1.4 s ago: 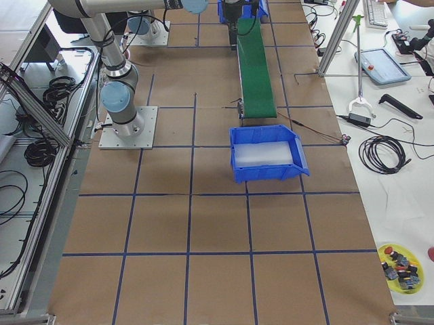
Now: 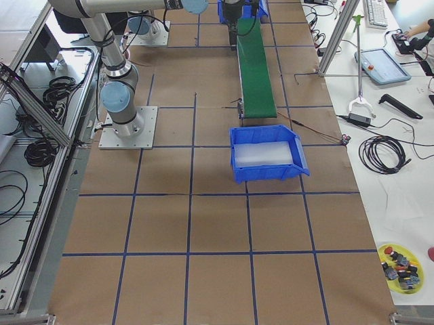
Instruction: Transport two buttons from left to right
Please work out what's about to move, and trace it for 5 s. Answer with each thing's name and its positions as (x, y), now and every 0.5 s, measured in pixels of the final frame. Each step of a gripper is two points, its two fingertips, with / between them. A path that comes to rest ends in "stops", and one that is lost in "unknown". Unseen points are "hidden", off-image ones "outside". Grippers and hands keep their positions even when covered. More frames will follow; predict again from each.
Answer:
robot's left gripper: outside outside outside outside outside outside/(231, 0) outside/(233, 5) (233, 0)/(234, 7) (232, 4)/(233, 10) (231, 8)/(232, 14) (232, 9)/(232, 13)

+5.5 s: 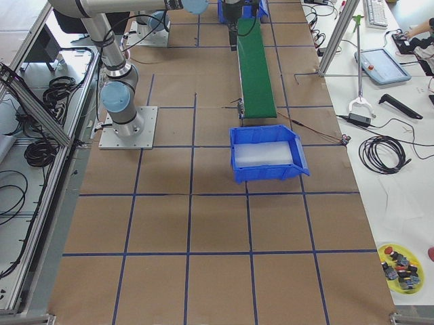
robot's left gripper: (232, 6)/(233, 8) outside outside outside (249, 11)/(248, 13) (249, 23)/(248, 26) (250, 24)/(250, 27) (253, 13)/(252, 21) outside/(250, 6) outside outside

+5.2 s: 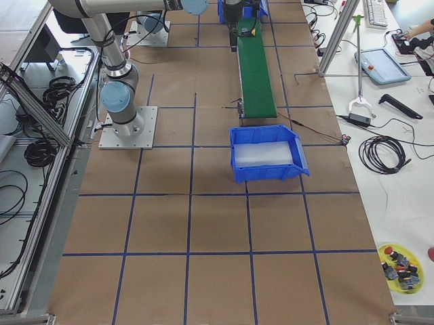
yellow-capped push button: (248, 32) (249, 35) (249, 37) (250, 39) (250, 41) (250, 44) (251, 46) (251, 49) (251, 51) (252, 53) (252, 56)
robot's left gripper: outside outside outside outside/(249, 4) (246, 3)/(247, 9) (245, 5)/(246, 12) (245, 8)/(245, 13) (246, 7)/(246, 10) (246, 1)/(247, 4) outside outside
robot's right gripper: (235, 37)/(234, 51) (235, 37)/(234, 51) (235, 37)/(234, 51) (235, 37)/(234, 51) (235, 37)/(234, 51) (235, 39)/(235, 53) (236, 48)/(235, 61) (247, 56)/(247, 70) (256, 61)/(255, 75) (258, 65)/(258, 78) (259, 65)/(258, 79)

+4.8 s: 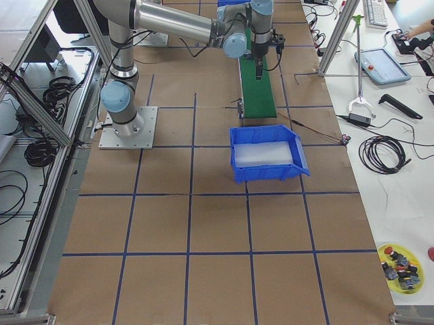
yellow-capped push button: (252, 55) (252, 57) (252, 60) (253, 63) (253, 66) (254, 69) (254, 72) (254, 76) (255, 79) (255, 82) (256, 84)
robot's left gripper: outside outside (248, 2)/(248, 5) (246, 10)/(246, 13) (248, 18)/(248, 22) (249, 20)/(249, 23) (249, 21)/(249, 24) (251, 13)/(251, 20) (248, 0)/(249, 8) outside outside
robot's right gripper: (259, 65)/(258, 79) (258, 66)/(258, 79) (258, 66)/(258, 80) (259, 67)/(259, 81) (263, 68)/(262, 82) (265, 68)/(265, 82) (266, 68)/(266, 82) (264, 69)/(264, 83) (261, 69)/(261, 84) (259, 72)/(258, 87) (258, 77)/(257, 91)

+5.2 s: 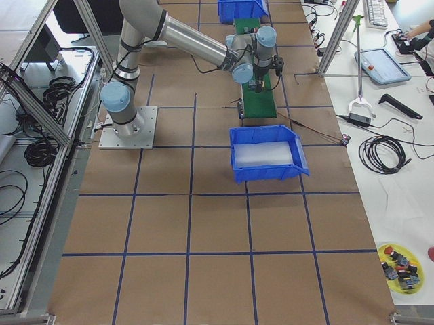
yellow-capped push button: (256, 85) (257, 88) (257, 91) (261, 98) (268, 108) (275, 118) (267, 135) (258, 149) (252, 153) stops
red-capped push button: (251, 32) (251, 34) hidden hidden hidden hidden hidden (253, 49) (254, 52) (254, 54) (254, 56)
robot's right gripper: (258, 78)/(257, 92) (258, 84)/(257, 97) (256, 89)/(256, 98) (254, 90)/(254, 96) (264, 89)/(264, 94) (274, 116)/(276, 123) (264, 136)/(267, 144) (254, 147)/(257, 154) (248, 152)/(251, 159) (246, 152)/(249, 160) (249, 147)/(255, 162)

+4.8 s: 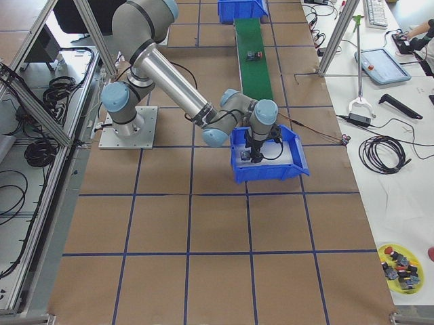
red-capped push button: (254, 56) (255, 58) (255, 60) (256, 63) (256, 66) (257, 68) (257, 71) (257, 74) (258, 77) (258, 80) (259, 83)
robot's right gripper: (248, 149)/(252, 161) (253, 142)/(260, 158) (259, 122)/(263, 140) (265, 87)/(268, 103) (262, 59)/(262, 73) (259, 55)/(260, 69) (258, 59)/(259, 73) (259, 62)/(261, 76) (261, 68)/(261, 82) (260, 69)/(260, 83) (259, 76)/(259, 89)

